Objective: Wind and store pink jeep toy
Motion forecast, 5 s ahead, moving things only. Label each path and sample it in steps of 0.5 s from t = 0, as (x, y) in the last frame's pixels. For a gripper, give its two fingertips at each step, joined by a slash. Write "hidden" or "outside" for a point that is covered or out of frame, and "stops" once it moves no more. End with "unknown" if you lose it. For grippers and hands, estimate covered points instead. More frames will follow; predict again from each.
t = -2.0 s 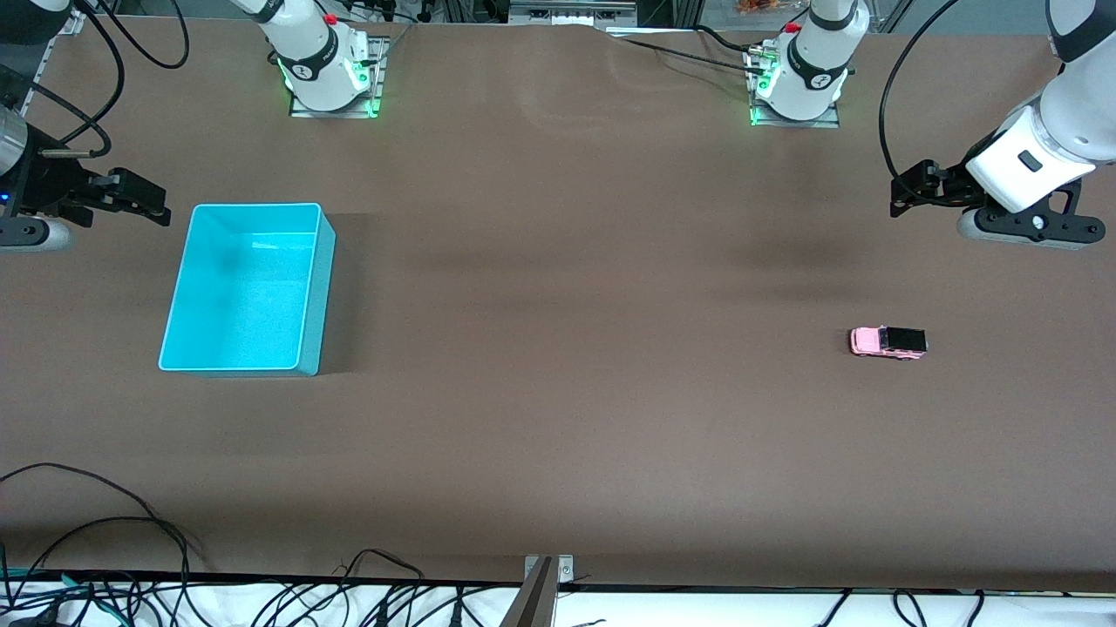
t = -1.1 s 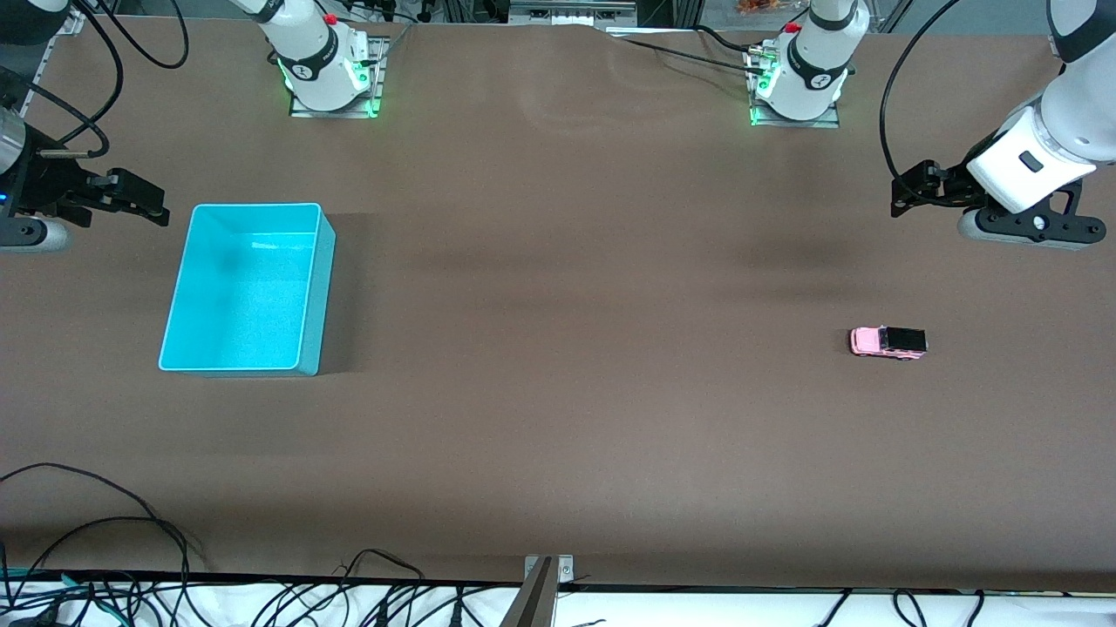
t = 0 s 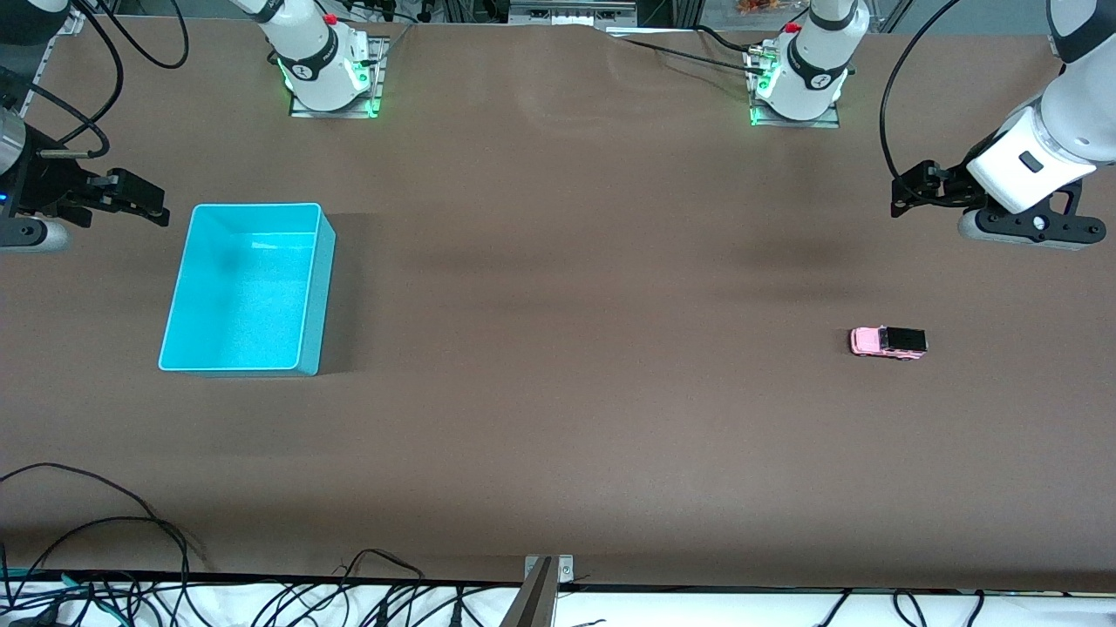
robot's left gripper: (896, 210)/(963, 217) (896, 210)/(963, 217) (897, 210)/(963, 217) (897, 210)/(963, 217) (898, 211)/(964, 218) (899, 211)/(965, 218) (902, 211)/(968, 218) (938, 217)/(1000, 238) (967, 247)/(1019, 290) (942, 295)/(970, 345) (905, 317)/(920, 364)

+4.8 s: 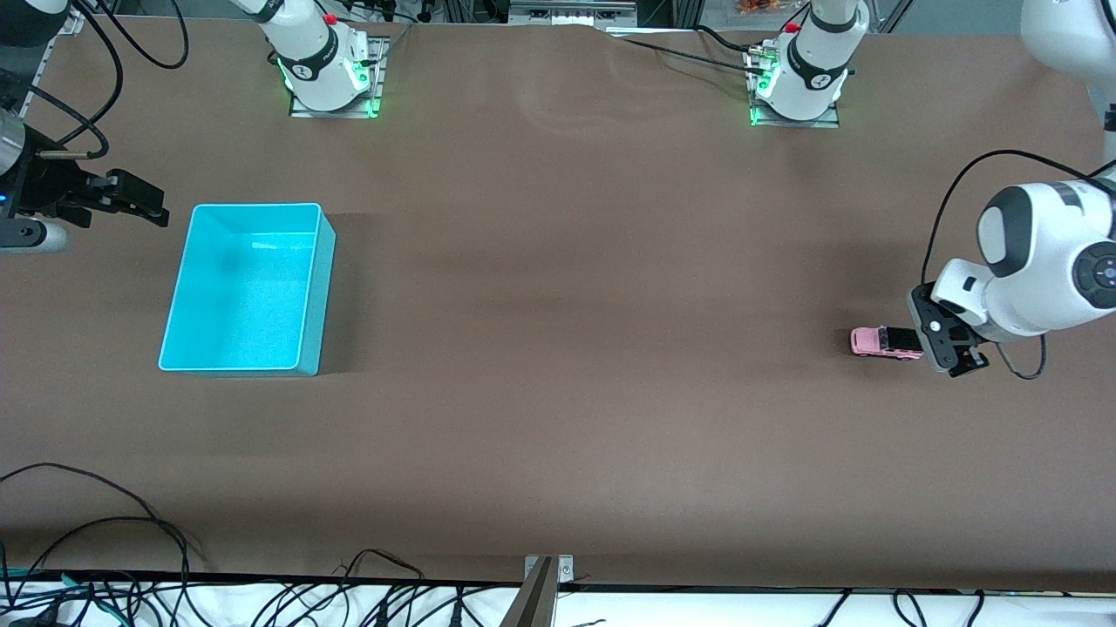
pink toy jeep: (888, 341) (888, 341) (888, 341) (886, 344) (904, 343) (928, 340) (997, 336) (999, 336) (977, 335) (910, 333) (813, 331)
robot's left gripper: (916, 311)/(935, 359) (899, 321)/(907, 367) (905, 323)/(910, 368) (899, 334)/(901, 358) (897, 335)/(899, 359) (941, 328)/(945, 352) (1011, 326)/(1016, 349) (1013, 326)/(1018, 349) (1007, 304)/(1014, 348) (1006, 277)/(1019, 326) (1002, 255)/(1025, 307)

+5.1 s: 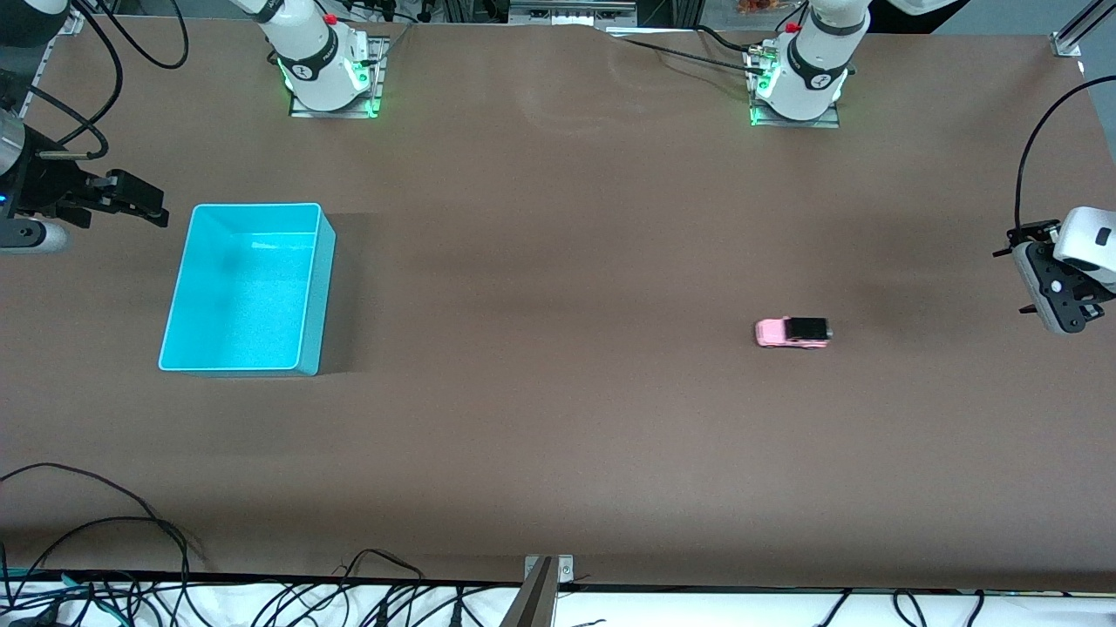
pink toy jeep: (793, 331) (643, 327) (493, 324) (387, 320) (357, 319) stops
robot's left gripper: (1001, 255)/(1026, 306) (990, 254)/(1027, 304) (971, 252)/(1023, 295) (966, 270)/(1029, 299) (961, 262)/(1029, 284) (948, 249)/(1018, 266) (921, 230)/(987, 245) (926, 227)/(993, 242) stops
robot's right gripper: (91, 221)/(162, 220) (91, 221)/(162, 220) (91, 221)/(162, 220) (91, 221)/(162, 220) (93, 226)/(164, 225) (146, 279)/(212, 267) (238, 322)/(283, 281) (307, 347)/(334, 300) (333, 344)/(350, 300) (352, 335)/(362, 303) (354, 333)/(360, 310)

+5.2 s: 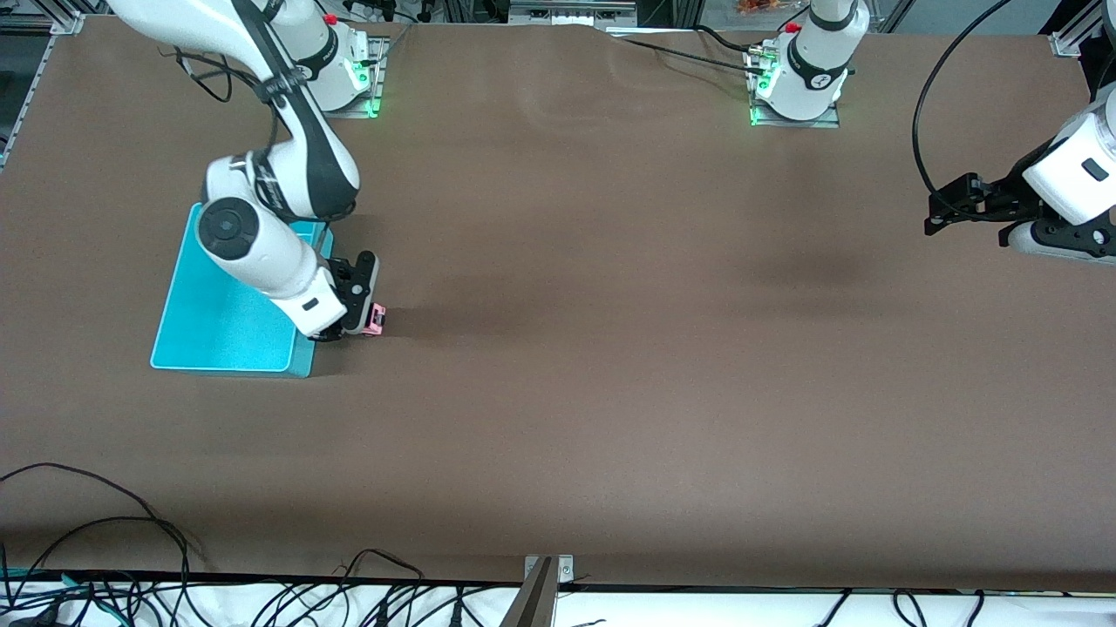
pink toy jeep: (352, 317) (283, 287) (234, 262) (257, 257) (267, 253) stops
robot's right gripper: (345, 329)/(351, 304) (256, 293)/(266, 266) (221, 272)/(229, 246) (253, 269)/(259, 246) (264, 263)/(269, 241) (257, 266)/(265, 236) (225, 299)/(244, 254) (158, 300)/(205, 258) (73, 255)/(143, 243) (42, 231)/(116, 231) (40, 222)/(114, 222)

